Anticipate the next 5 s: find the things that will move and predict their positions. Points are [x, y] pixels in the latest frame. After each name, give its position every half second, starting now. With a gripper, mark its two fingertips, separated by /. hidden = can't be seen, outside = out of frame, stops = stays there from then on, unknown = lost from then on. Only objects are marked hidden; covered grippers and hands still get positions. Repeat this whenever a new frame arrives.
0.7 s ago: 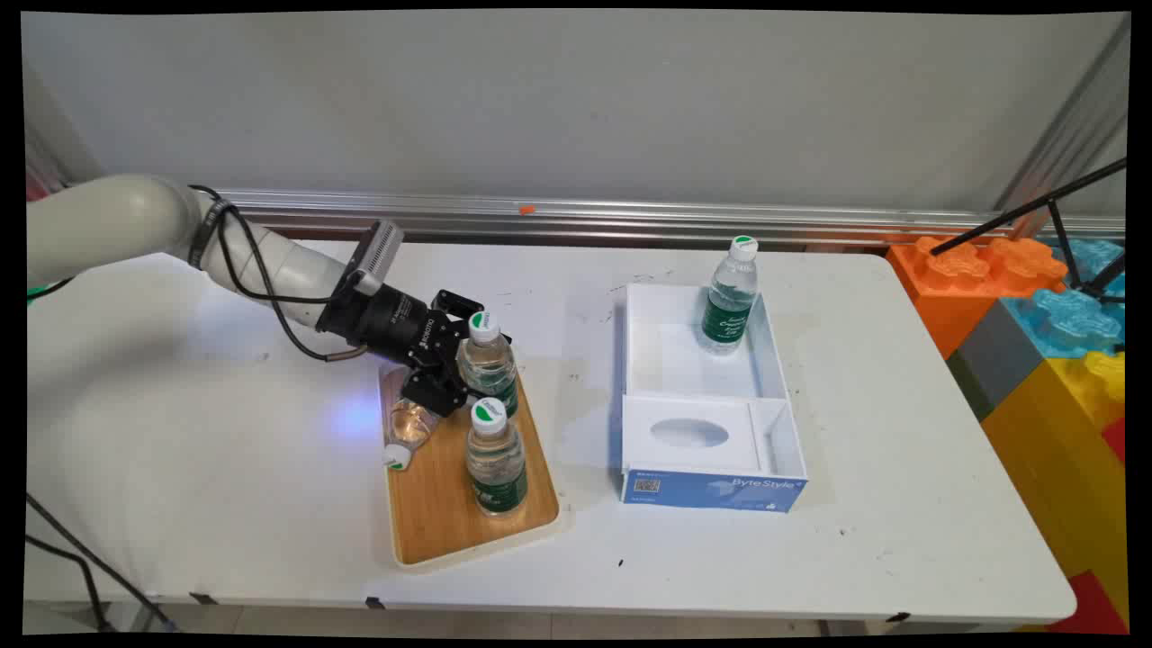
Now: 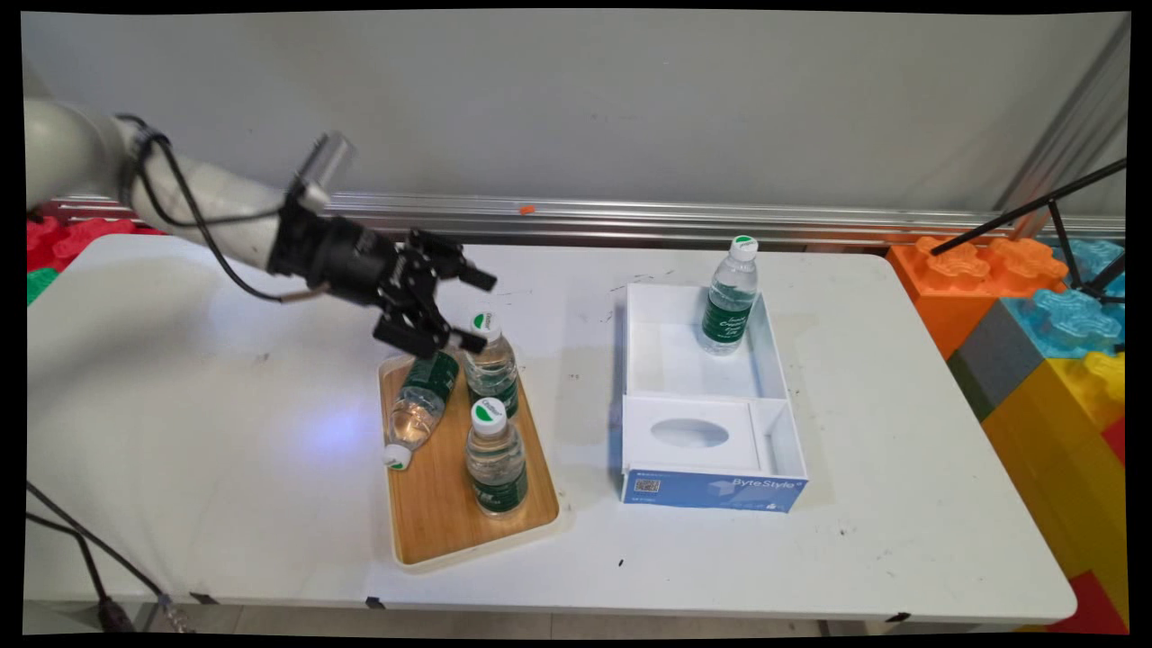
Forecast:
water bottle with green label: [729, 299] [729, 299] [729, 299] [729, 299] [729, 299] [729, 299] [729, 299] [711, 258] [694, 218] [591, 246] [467, 299]
black robot gripper: [482, 346]/[493, 284] [543, 280]/[546, 220] [603, 228]/[600, 169] [660, 262]/[662, 207] [716, 297]/[724, 245] [737, 303]/[742, 257] [743, 301]/[749, 263] [727, 258]/[729, 221] [710, 216]/[710, 178] [601, 248]/[606, 203] [469, 303]/[480, 250]

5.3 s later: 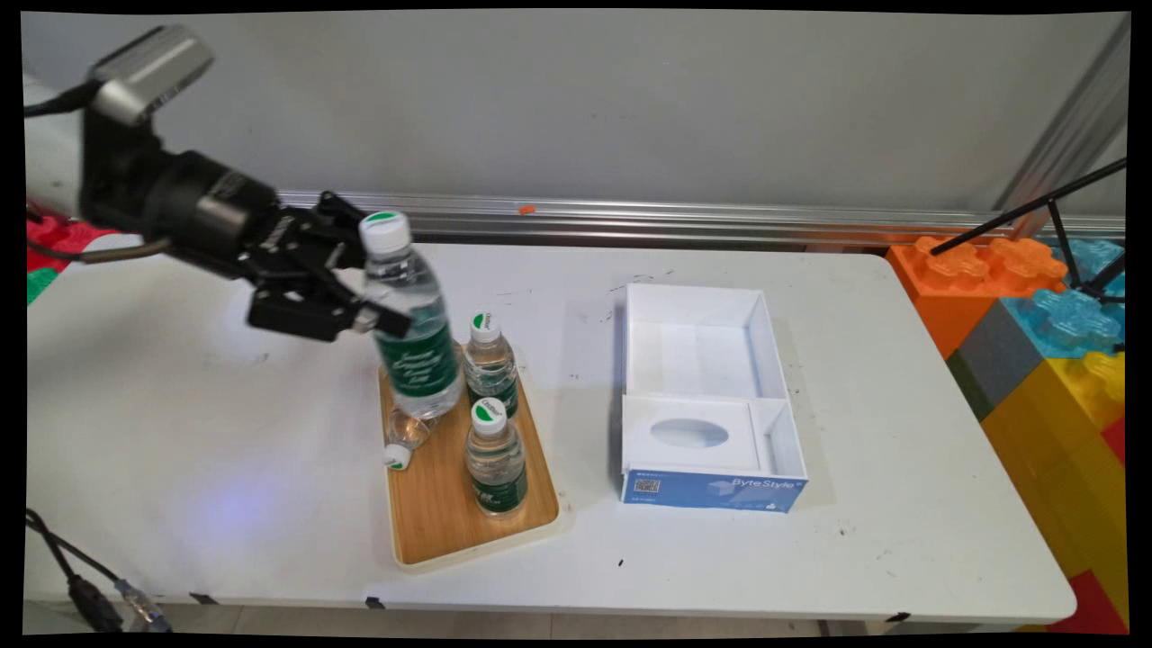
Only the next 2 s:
water bottle with green label: [410, 320] [403, 374] [395, 428] [419, 464] [428, 474]
black robot gripper: [409, 326]/[423, 270] [398, 384]/[415, 327] [387, 442]/[408, 385] [417, 480]/[435, 422] [416, 503]/[447, 428]

